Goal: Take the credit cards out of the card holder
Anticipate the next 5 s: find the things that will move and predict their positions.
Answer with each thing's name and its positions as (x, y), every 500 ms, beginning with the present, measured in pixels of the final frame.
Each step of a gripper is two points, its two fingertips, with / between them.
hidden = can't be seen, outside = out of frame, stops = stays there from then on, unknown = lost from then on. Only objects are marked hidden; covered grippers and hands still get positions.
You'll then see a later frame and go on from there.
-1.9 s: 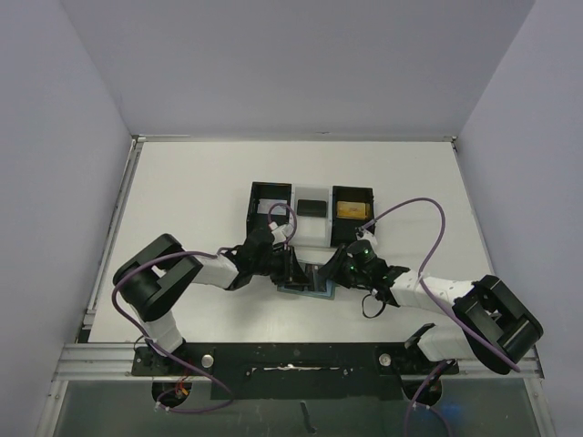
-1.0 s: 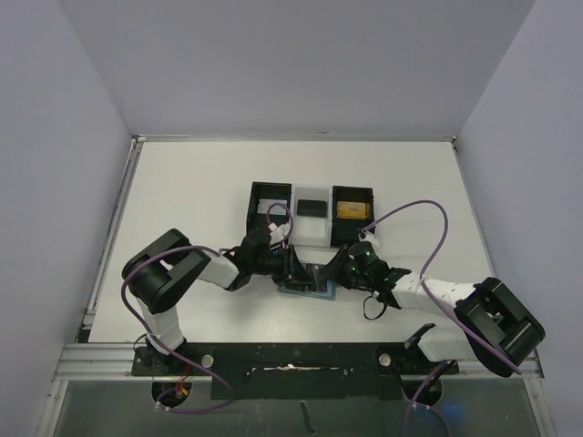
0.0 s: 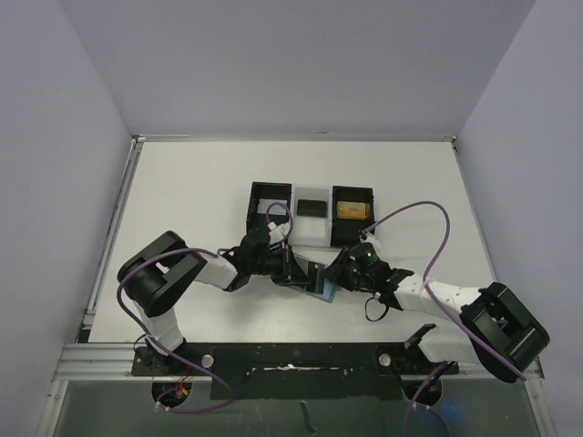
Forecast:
black credit card: (315, 278) (312, 278) (306, 276) (297, 263) (300, 262) (304, 262) (306, 260) (309, 249) (317, 224) hidden hidden
robot's left gripper: (311, 281)/(311, 281) (309, 282)/(309, 282) (302, 279)/(302, 279) (293, 267)/(293, 267) (295, 263)/(295, 263) (301, 267)/(301, 267) (300, 266)/(300, 266) (274, 243)/(288, 246) (222, 223)/(245, 224) (212, 225)/(236, 226) (210, 225)/(234, 227)
robot's right gripper: (322, 274)/(327, 277) (317, 266)/(323, 270) (313, 270)/(323, 275) (313, 253)/(330, 258) (313, 252)/(325, 250) (308, 256)/(310, 255) (308, 258)/(308, 258) (312, 239)/(312, 239) (312, 219)/(312, 219) (309, 204)/(309, 204) (304, 199)/(304, 199)

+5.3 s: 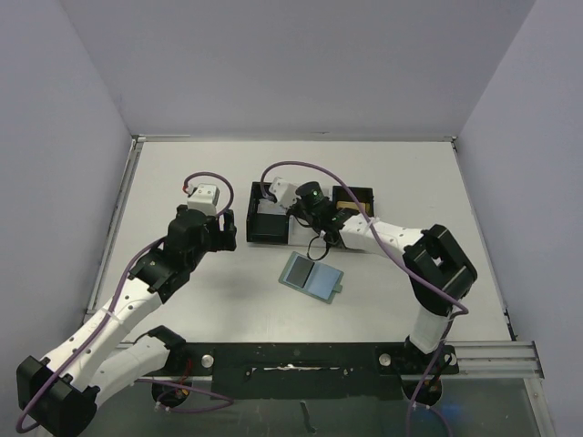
robot's left gripper: (210, 225)/(235, 228) (210, 225)/(235, 228) (210, 225)/(235, 228) (210, 225)/(235, 228) (211, 225)/(236, 228) (212, 226)/(237, 229) (213, 226)/(238, 230) (218, 229)/(241, 233) (251, 245)/(268, 248) (280, 264)/(289, 264) (293, 275)/(299, 276)
robot's right gripper: (307, 201)/(307, 201) (309, 204)/(309, 204) (308, 208)/(309, 206) (311, 210)/(312, 206) (311, 211)/(313, 204) (309, 209)/(313, 199) (306, 210)/(312, 198) (297, 205)/(311, 202) (301, 259)/(317, 262) (300, 262)/(309, 266) (304, 266)/(311, 271)

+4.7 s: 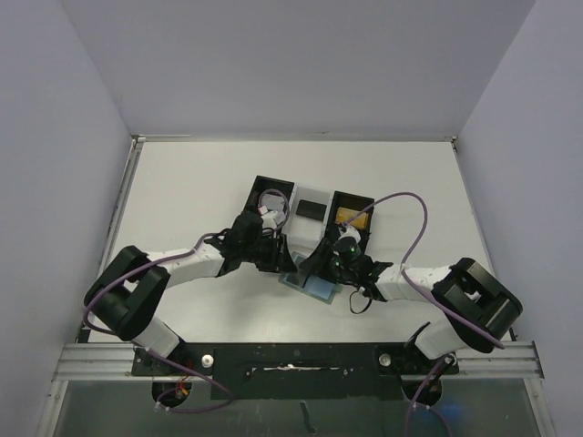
black credit card: (299, 271) (299, 271) (299, 272) (300, 272) (302, 273) (303, 273) (303, 274) (304, 274) (306, 275) stops
robot's left gripper: (290, 269)/(297, 270) (298, 278)/(301, 279) (294, 275)/(300, 276) (293, 272)/(298, 273) (295, 276)/(300, 277) (295, 276)/(299, 277) (295, 276)/(299, 276) (294, 275)/(298, 276) (292, 275)/(296, 275) (291, 275)/(295, 275) (282, 268)/(297, 270)
robot's right gripper: (301, 265)/(309, 270) (305, 266)/(311, 269) (307, 270)/(309, 271) (307, 269)/(309, 271) (307, 271)/(309, 273) (309, 273)/(309, 273) (308, 272)/(309, 274) (310, 274)/(310, 274) (312, 275)/(312, 275) stops

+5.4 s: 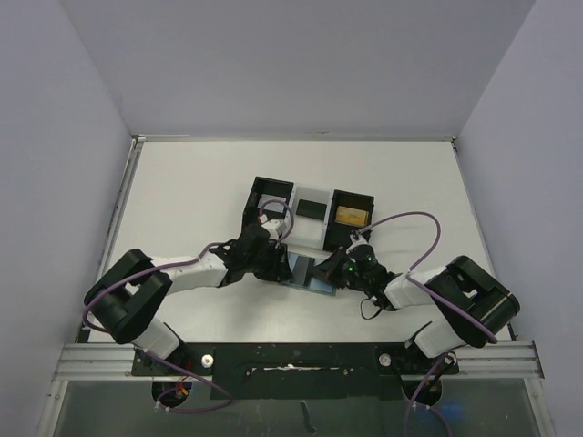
blue-green card holder: (310, 274) (311, 282) (312, 286) (312, 287) (312, 287) (312, 287) (312, 287) (312, 286) (307, 285) stops
black credit card: (303, 271) (305, 279) (307, 283) (308, 284) (308, 284) (310, 283) (311, 283) (322, 280) (332, 261) (320, 240) hidden
robot's left gripper: (284, 275)/(293, 277) (280, 276)/(287, 277) (305, 282)/(308, 283) (299, 282)/(301, 282) (298, 281)/(299, 281) (298, 281)/(299, 281) (301, 282)/(301, 282) (301, 281)/(301, 281) (289, 271)/(299, 275) (251, 237)/(271, 240) (228, 229)/(250, 232)
robot's right gripper: (309, 272)/(309, 272) (312, 279)/(312, 279) (314, 283)/(314, 283) (314, 283)/(315, 283) (312, 284)/(312, 284) (315, 282)/(315, 283) (313, 282)/(314, 283) (324, 278)/(324, 278) (333, 261)/(334, 261) (321, 239)/(321, 239) (309, 218)/(309, 218)

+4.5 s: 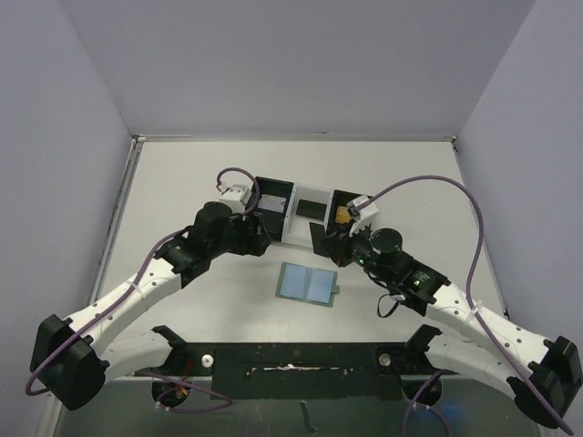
black credit card: (319, 239) hidden hidden hidden hidden hidden hidden hidden hidden hidden (312, 209)
robot's left gripper: (251, 237)/(271, 240) (228, 229)/(250, 232) (227, 230)/(250, 233) (226, 230)/(249, 233) (227, 230)/(250, 233) (227, 230)/(249, 233) (227, 230)/(250, 234) (229, 231)/(251, 235) (231, 233)/(253, 237) (233, 236)/(255, 240) (236, 239)/(258, 243)
robot's right gripper: (321, 239)/(321, 239) (309, 217)/(309, 217) (311, 211)/(311, 211) (313, 205)/(313, 204) (310, 206)/(310, 206) (313, 205)/(313, 204) (315, 209)/(316, 206) (316, 212)/(318, 204) (315, 213)/(319, 201) (313, 206)/(319, 192) (314, 200)/(325, 186)

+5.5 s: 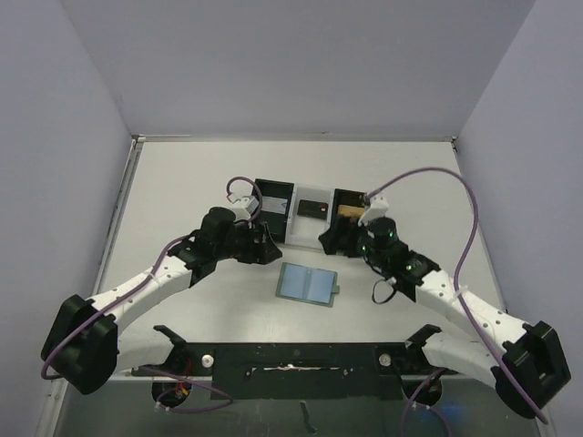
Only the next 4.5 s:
robot's left gripper: (265, 251)/(281, 253) (284, 272)/(294, 273) (286, 278)/(294, 278) (290, 282)/(297, 283) (287, 277)/(296, 278) (275, 274)/(290, 276) (277, 274)/(289, 275) (276, 268)/(290, 269) (278, 273)/(290, 274) (279, 275)/(286, 276)
robot's right gripper: (320, 236)/(346, 237) (312, 285)/(331, 290) (314, 283)/(325, 288) (312, 284)/(318, 287) (314, 285)/(314, 285) stops

